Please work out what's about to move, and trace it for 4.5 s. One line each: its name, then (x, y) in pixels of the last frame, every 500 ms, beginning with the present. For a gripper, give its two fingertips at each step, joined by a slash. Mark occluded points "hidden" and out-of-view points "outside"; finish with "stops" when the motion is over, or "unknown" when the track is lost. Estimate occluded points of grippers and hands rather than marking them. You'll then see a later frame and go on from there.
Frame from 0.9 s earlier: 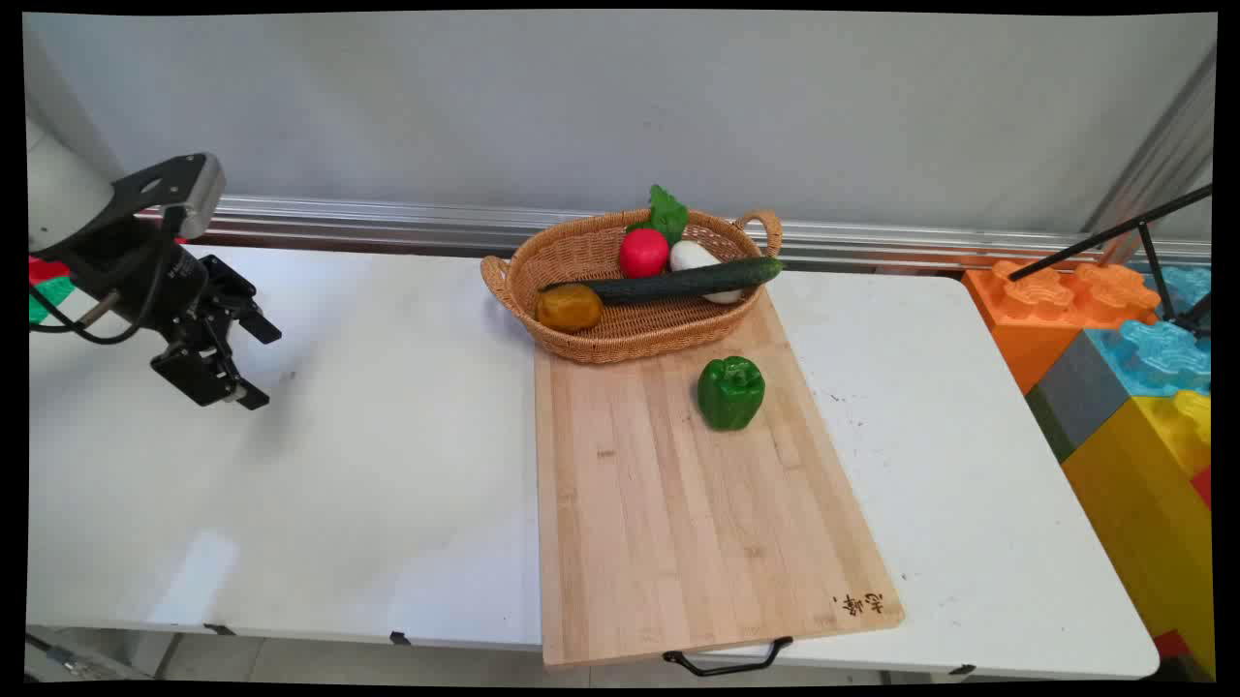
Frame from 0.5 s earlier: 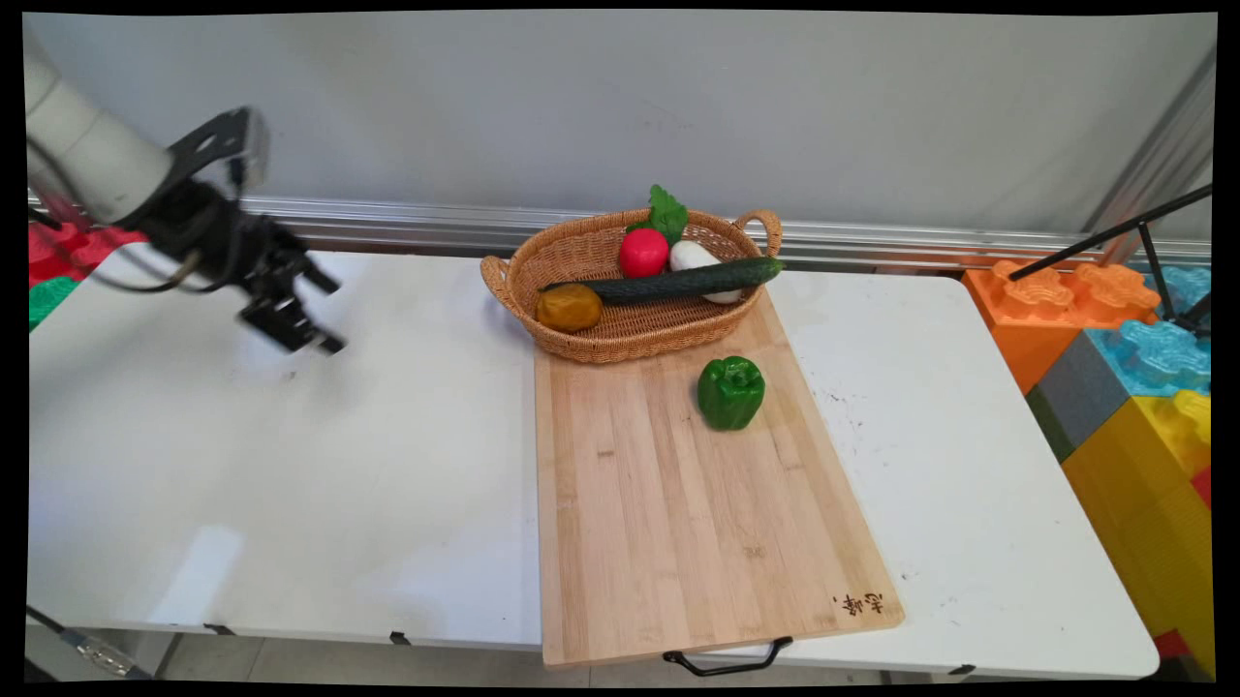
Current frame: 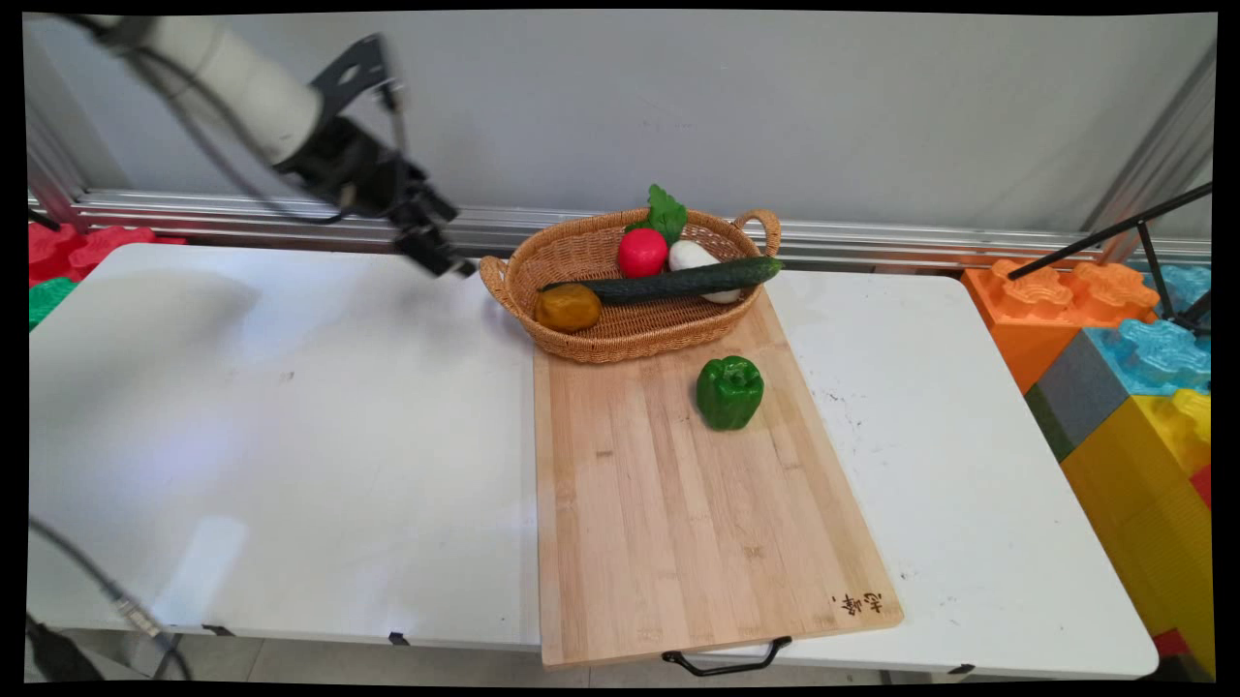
yellow-brown potato: (568, 306) (568, 306) (568, 306) (568, 306) (566, 308) (582, 277) (605, 302) (628, 331) (635, 374) (631, 402)
black robot gripper: (453, 215)/(471, 269) (533, 204)/(558, 253) (568, 238)/(591, 282) (571, 269)/(593, 308) (573, 283)/(591, 314) (590, 252)/(609, 281) (613, 276)/(633, 307) (637, 304)/(658, 337) (644, 347)/(664, 382) (639, 376)/(657, 412)

